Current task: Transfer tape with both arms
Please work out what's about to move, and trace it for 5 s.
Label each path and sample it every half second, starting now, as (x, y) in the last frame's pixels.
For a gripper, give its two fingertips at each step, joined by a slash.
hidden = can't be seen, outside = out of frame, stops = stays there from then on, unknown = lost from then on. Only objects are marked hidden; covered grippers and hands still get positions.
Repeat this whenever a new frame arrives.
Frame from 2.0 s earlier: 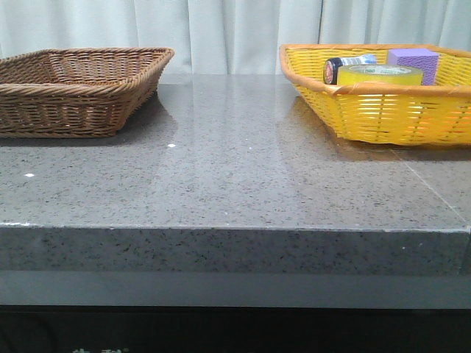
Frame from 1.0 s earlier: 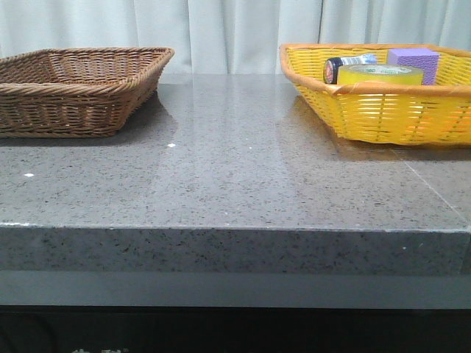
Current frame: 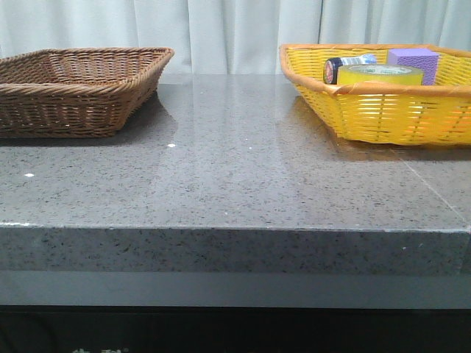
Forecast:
yellow tape roll: (380, 90) (380, 90) (380, 90) (380, 90) (380, 90) (380, 90) (379, 89) (367, 85) (313, 71) (259, 57) (217, 55)
robot's right gripper: outside outside outside outside outside (403, 49)/(435, 54) (396, 81)/(420, 84) (399, 76)/(414, 78) outside outside (220, 48)/(226, 44)

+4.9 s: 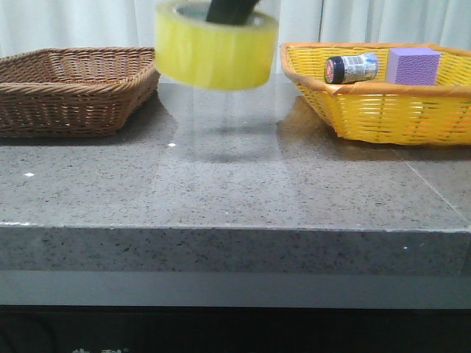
yellow tape roll: (216, 46) (218, 93) (218, 127) stops
robot's left gripper: outside outside outside outside outside outside outside outside (128, 28)/(135, 43) (211, 83)/(217, 102) (217, 138)/(221, 159)
robot's right gripper: (218, 27)/(225, 25) (221, 81)/(227, 78) (218, 98)/(225, 94) (212, 30)/(231, 31) outside outside outside stops

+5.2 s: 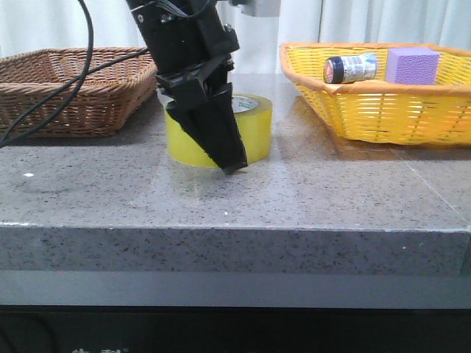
yellow tape roll: (219, 130) (213, 113) (208, 10) (85, 3) (46, 29) (40, 79) (42, 89) stops
robot's left gripper: (218, 140)/(221, 156) (225, 125)/(228, 132) (223, 25)/(231, 29) (112, 9)/(125, 12) (62, 28)/(78, 30) (72, 91)/(89, 94) (72, 73)/(105, 76) outside outside outside outside

